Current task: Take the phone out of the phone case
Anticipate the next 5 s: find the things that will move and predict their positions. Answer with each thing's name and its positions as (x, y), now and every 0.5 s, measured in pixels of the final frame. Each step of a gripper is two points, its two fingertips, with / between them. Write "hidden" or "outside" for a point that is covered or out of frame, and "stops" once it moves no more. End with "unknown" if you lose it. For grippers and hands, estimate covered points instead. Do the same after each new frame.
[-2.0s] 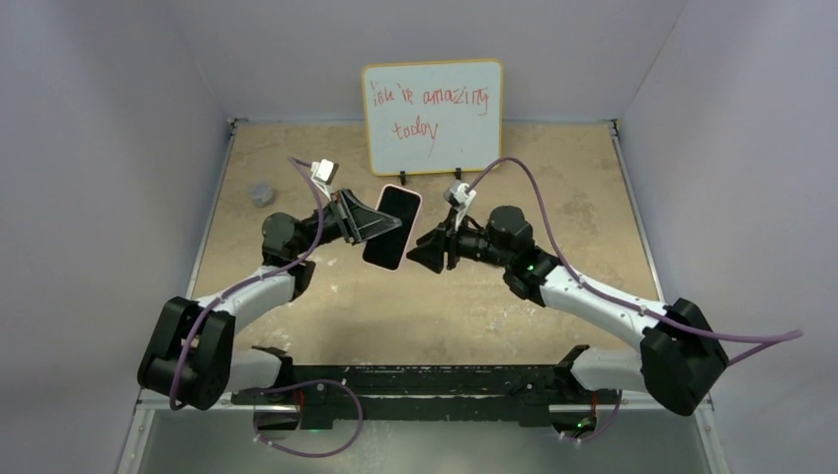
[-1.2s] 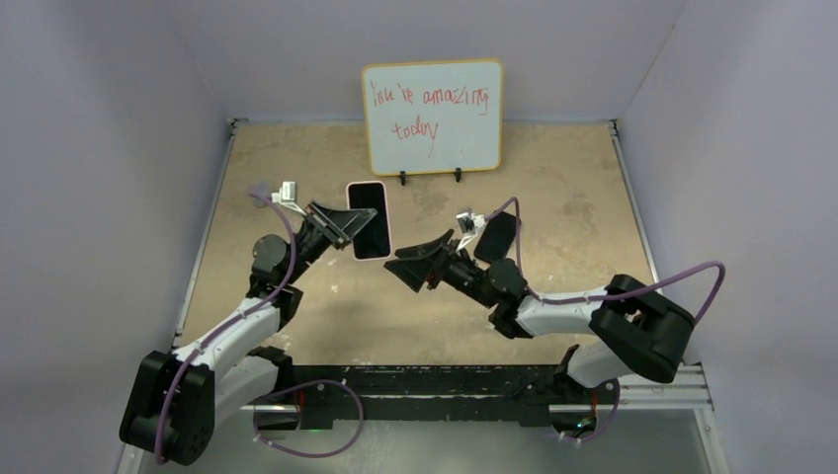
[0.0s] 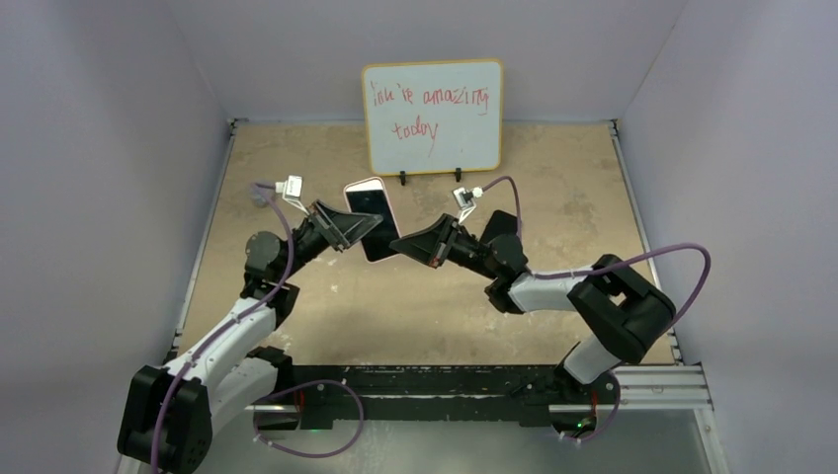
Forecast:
robot's left gripper: (379, 216)/(381, 216) (383, 223)/(384, 223) (373, 225)/(374, 224) (363, 219)/(363, 217) (362, 215)/(362, 213) (361, 213)/(361, 212) (366, 214)/(365, 212) (365, 214)/(364, 213) (367, 214)/(366, 213) (373, 220)/(372, 218) (376, 227)/(376, 225)
robot's right gripper: (391, 241)/(391, 241) (398, 243)/(398, 242) (395, 244)/(401, 236) (382, 246)/(389, 239) (386, 258)/(395, 251) (366, 262)/(375, 253) (359, 262)/(367, 253) (362, 256)/(368, 250) (364, 256)/(365, 255) (367, 264)/(368, 263) (376, 269)/(377, 268)

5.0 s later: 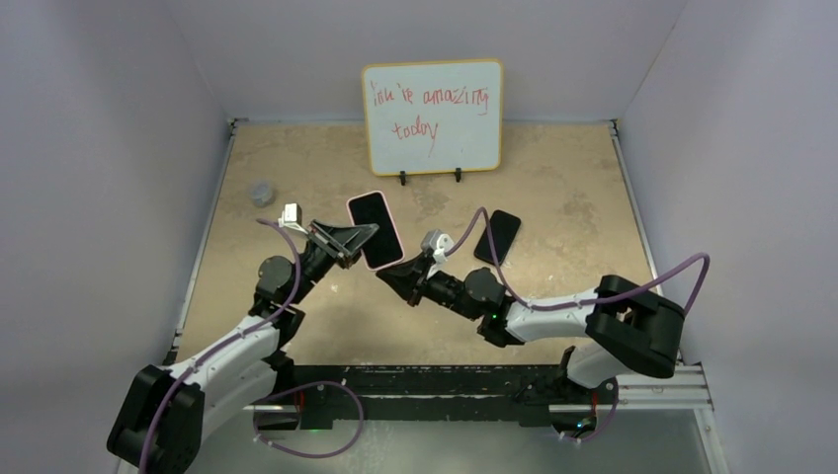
phone in pink case: (376, 230) (383, 229) (391, 230) stops
robot's left gripper: (377, 227)/(376, 225) (385, 226)/(385, 224) (393, 226)/(393, 225) (398, 232)/(398, 232) stops
robot's right gripper: (377, 270)/(378, 269) (403, 273)/(410, 259) (406, 286)/(409, 269) (406, 284)/(408, 267) (406, 282)/(407, 269) (405, 279)/(405, 274) (402, 277)/(402, 277) (401, 283)/(402, 269) (398, 282)/(398, 270) stops

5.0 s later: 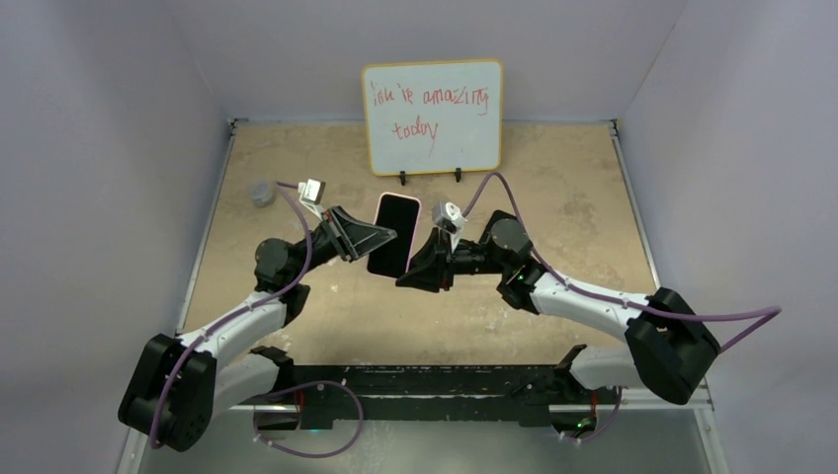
phone in pink case: (394, 236) (392, 236) (392, 238) (389, 234) (384, 222) (389, 239) (385, 243) (371, 231) (361, 223) stops
robot's left gripper: (397, 231)/(396, 232) (395, 232)/(394, 232) (396, 235)/(395, 235) (394, 233)/(394, 233) (389, 222)/(389, 222) (395, 237)/(396, 237) (391, 243)/(392, 243) (374, 229)/(374, 227) (368, 221)/(368, 219) stops
robot's right gripper: (395, 279)/(395, 273) (394, 278)/(394, 271) (396, 281)/(395, 274) (393, 274)/(394, 268) (398, 258)/(400, 254) (414, 222)/(414, 222) (423, 214)/(432, 208) (398, 262)/(414, 248) (374, 266)/(387, 253) (372, 258)/(379, 250) (373, 254)/(373, 253)

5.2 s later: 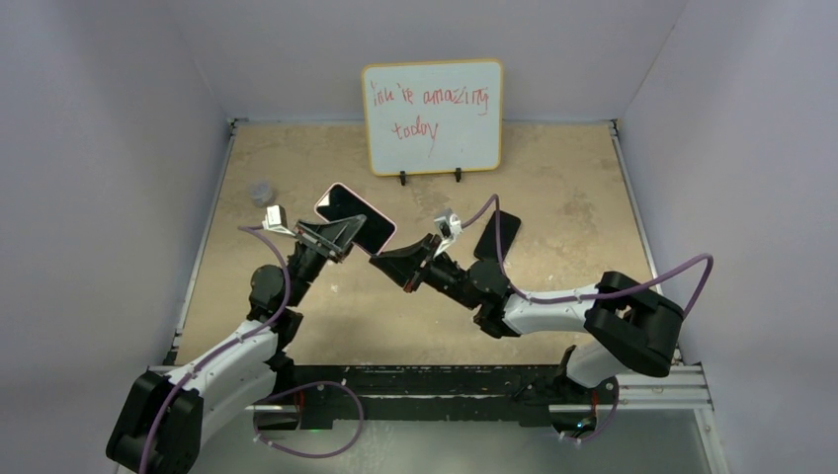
phone in pink case: (356, 219) (367, 230) stops
robot's left gripper: (365, 217)/(365, 216) (377, 230)/(376, 229) stops
robot's right gripper: (373, 255)/(373, 255) (386, 244)/(387, 244) (382, 268)/(387, 260) (378, 275)/(385, 263) (379, 273)/(384, 260) (381, 267)/(383, 261) (382, 260)/(383, 260) (398, 261)/(405, 253) (411, 254)/(421, 242) (408, 252)/(415, 240) (405, 246)/(406, 242)

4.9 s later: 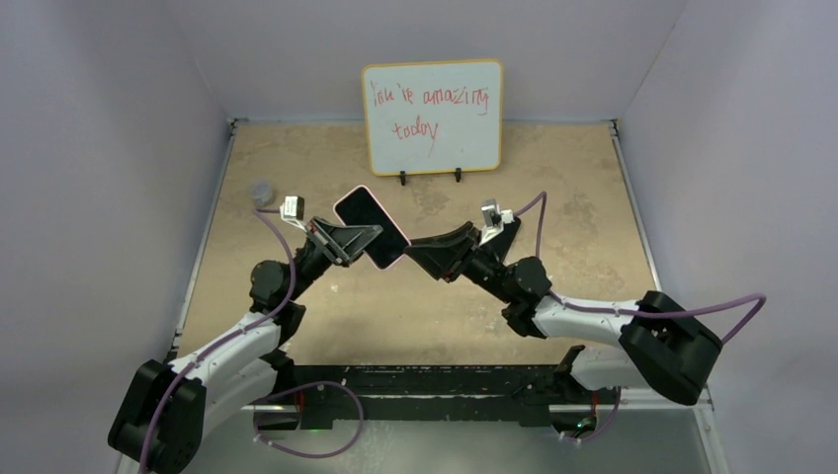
phone in pink case: (372, 228) (368, 227) (365, 227) (364, 221) (368, 222) (376, 228) (388, 234) (389, 238) stops
robot's left gripper: (381, 226)/(381, 226) (378, 225)/(377, 225) (378, 227)/(376, 228) (377, 222)/(375, 222) (379, 221)/(378, 222) (391, 229)/(390, 230) (397, 237)/(397, 239) (398, 241)/(398, 243) stops
robot's right gripper: (405, 246)/(407, 241) (404, 245)/(404, 244) (402, 247)/(401, 246) (399, 243)/(399, 243) (405, 240)/(404, 238) (407, 253)/(409, 240) (416, 281)/(418, 262) (412, 280)/(412, 266) (409, 280)/(408, 270) (406, 281)/(405, 276) (404, 285)/(403, 280)

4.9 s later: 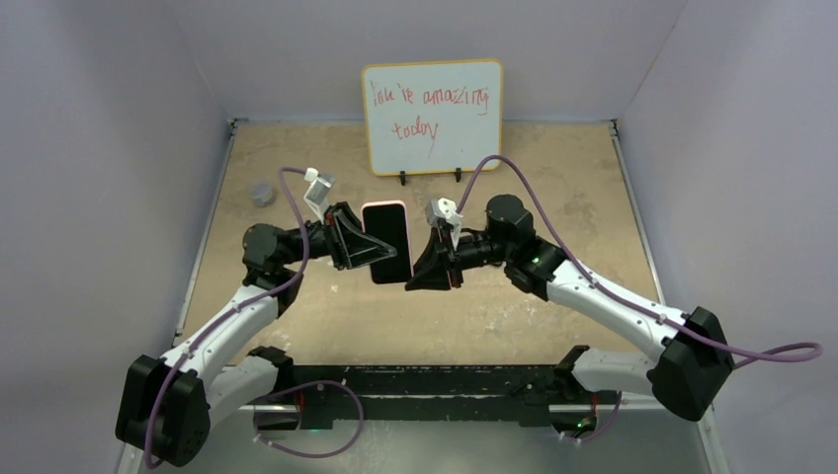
phone in pink case: (388, 242) (388, 243) (388, 244) (388, 238) (388, 233) (387, 227) (385, 223) (381, 220) (377, 222) (377, 228) (369, 220)
robot's left gripper: (397, 246)/(396, 248) (397, 249)/(396, 251) (396, 246)/(395, 248) (395, 234)/(395, 235) (398, 231)/(399, 233) (396, 230)/(397, 232) (396, 228)/(397, 230) (395, 226)/(396, 228) (385, 220)/(386, 221) (384, 224)/(386, 223) (373, 209)/(374, 208)
robot's right gripper: (404, 285)/(403, 280) (401, 289)/(400, 284) (396, 285)/(396, 279) (396, 269)/(397, 266) (399, 265)/(400, 264) (403, 261)/(404, 261) (403, 256)/(403, 256) (406, 249)/(406, 249) (407, 239)/(407, 239) (414, 232)/(418, 226) (387, 268)/(393, 258)

